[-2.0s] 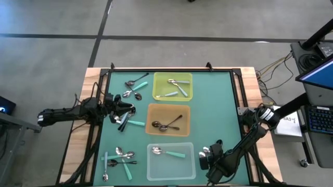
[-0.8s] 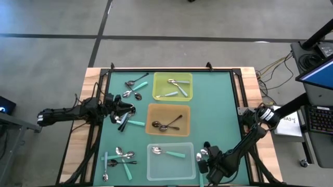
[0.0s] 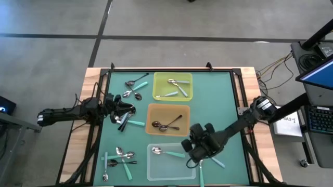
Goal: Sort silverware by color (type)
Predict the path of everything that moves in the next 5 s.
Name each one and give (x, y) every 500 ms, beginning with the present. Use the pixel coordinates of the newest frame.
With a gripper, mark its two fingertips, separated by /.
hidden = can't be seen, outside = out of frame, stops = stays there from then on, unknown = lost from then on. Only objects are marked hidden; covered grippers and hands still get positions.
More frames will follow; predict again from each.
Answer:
black spoon: hidden hidden (204, 136) (203, 135) (204, 135) (194, 119) (181, 111) (171, 109) (162, 110) (158, 111) (158, 111)
robot's right gripper: (190, 133)/(190, 133) (201, 135)/(202, 134) (197, 136)/(201, 135) (196, 135)/(200, 135) (199, 135)/(200, 135) (193, 117)/(193, 117) (179, 101)/(179, 101) (172, 109)/(173, 107) (185, 135)/(187, 133) (209, 154)/(212, 153) (209, 156)/(211, 154)

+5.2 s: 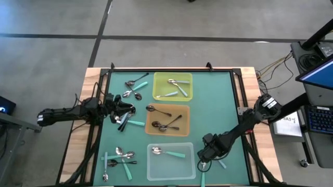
blue-handled spoon: (216, 157) (204, 134) (192, 111) (183, 95) (179, 91) (175, 87) stops
robot's right gripper: (209, 155)/(211, 153) (210, 153)/(210, 153) (192, 113)/(192, 113) (185, 78)/(185, 77) (183, 75)/(184, 75) (182, 86)/(185, 84) (190, 117)/(192, 116) (201, 147)/(204, 146) (204, 167)/(207, 167) (202, 168)/(205, 168) (204, 164)/(207, 164)

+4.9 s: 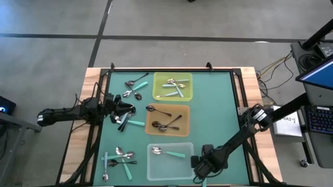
mint-handled spoon: (204, 171) (206, 170) (194, 162) (182, 154) (175, 152) (174, 157) (169, 163) stops
robot's right gripper: (204, 165)/(207, 165) (205, 163)/(208, 162) (206, 160)/(206, 160) (181, 140)/(181, 139) (170, 146)/(170, 146) (172, 149)/(173, 143) (185, 147)/(185, 139) (200, 124)/(201, 118) (208, 117)/(209, 112) (211, 118)/(212, 113) (212, 117)/(212, 112)

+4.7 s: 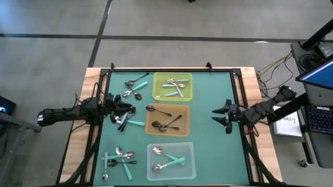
robot's left gripper: (132, 106)/(132, 108) (132, 106)/(132, 108) (132, 106)/(132, 108) (132, 103)/(132, 106) (132, 103)/(132, 105) (129, 100)/(128, 102) (131, 100)/(132, 101) (127, 99)/(128, 101) (138, 91)/(140, 91) (137, 93)/(139, 95) (132, 95)/(132, 97)

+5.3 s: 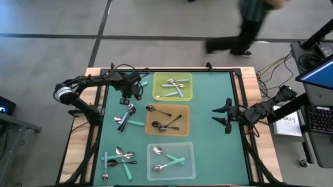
black spoon: (134, 92) (134, 92) (136, 91) (139, 89) (140, 89) (140, 88) (140, 88) (141, 87) (142, 86) (139, 86) (135, 86)
mint-handled spoon: (135, 89) (135, 89) (134, 90) (134, 91) (134, 91) (134, 91) (134, 91) (134, 90) (136, 89) (130, 90) (125, 91)
robot's left gripper: (131, 93)/(130, 95) (135, 94)/(134, 96) (137, 90)/(137, 90) (155, 88)/(155, 88) (145, 92)/(145, 93) (142, 89)/(142, 92) (138, 89)/(139, 93) (139, 90)/(139, 91) (143, 87)/(143, 88) (132, 91)/(132, 93) (129, 90)/(129, 91)

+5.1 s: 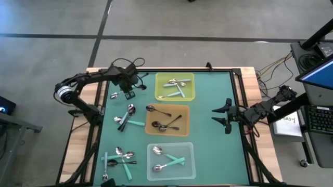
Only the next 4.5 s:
black spoon: (135, 86) hidden hidden hidden (139, 89) (140, 91) stops
mint-handled spoon: (124, 91) hidden hidden hidden (127, 92) (130, 95) stops
robot's left gripper: (129, 89)/(129, 89) (119, 82)/(120, 83) (115, 78)/(115, 79) (127, 75)/(127, 76) (132, 87)/(132, 88) (135, 91)/(135, 92) (134, 90)/(136, 94) (140, 92)/(141, 94) stops

